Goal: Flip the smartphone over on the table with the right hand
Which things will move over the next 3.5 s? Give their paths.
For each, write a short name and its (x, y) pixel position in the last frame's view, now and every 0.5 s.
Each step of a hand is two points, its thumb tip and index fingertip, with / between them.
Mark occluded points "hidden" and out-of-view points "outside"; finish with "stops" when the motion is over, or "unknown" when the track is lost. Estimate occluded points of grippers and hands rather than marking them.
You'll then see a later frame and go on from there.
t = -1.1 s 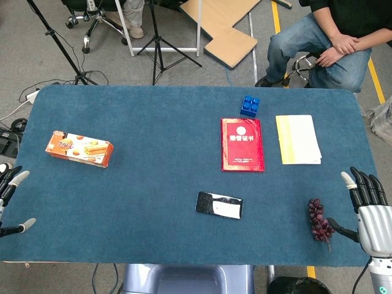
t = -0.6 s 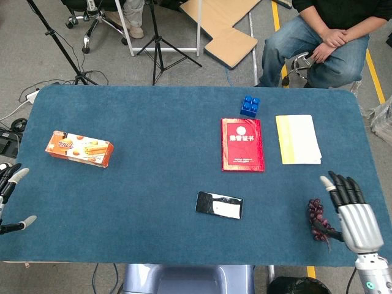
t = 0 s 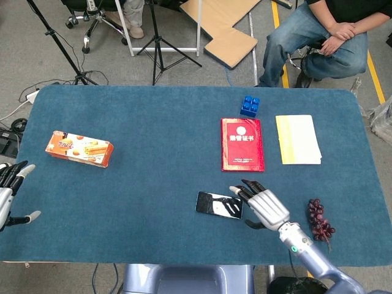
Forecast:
right robot hand: (246, 221)/(230, 187) (230, 220)/(212, 193) (223, 220)/(204, 196) (221, 217)/(201, 194) (220, 215)/(201, 194) (220, 212)/(202, 196) (225, 199)/(211, 184) (236, 189)/(223, 173)
human hand on the left: (355, 25)/(353, 36) (355, 15)/(354, 26) (342, 19)/(340, 30) (321, 34)/(318, 45) (318, 35)/(316, 46) (318, 34)/(315, 44) (318, 35)/(315, 45) (319, 37)/(317, 45)
human hand on the right: (323, 43)/(320, 51) (324, 35)/(320, 44) (324, 28)/(321, 37) (322, 28)/(320, 38) (320, 28)/(317, 40) (319, 28)/(317, 40) (319, 28)/(316, 40) outside

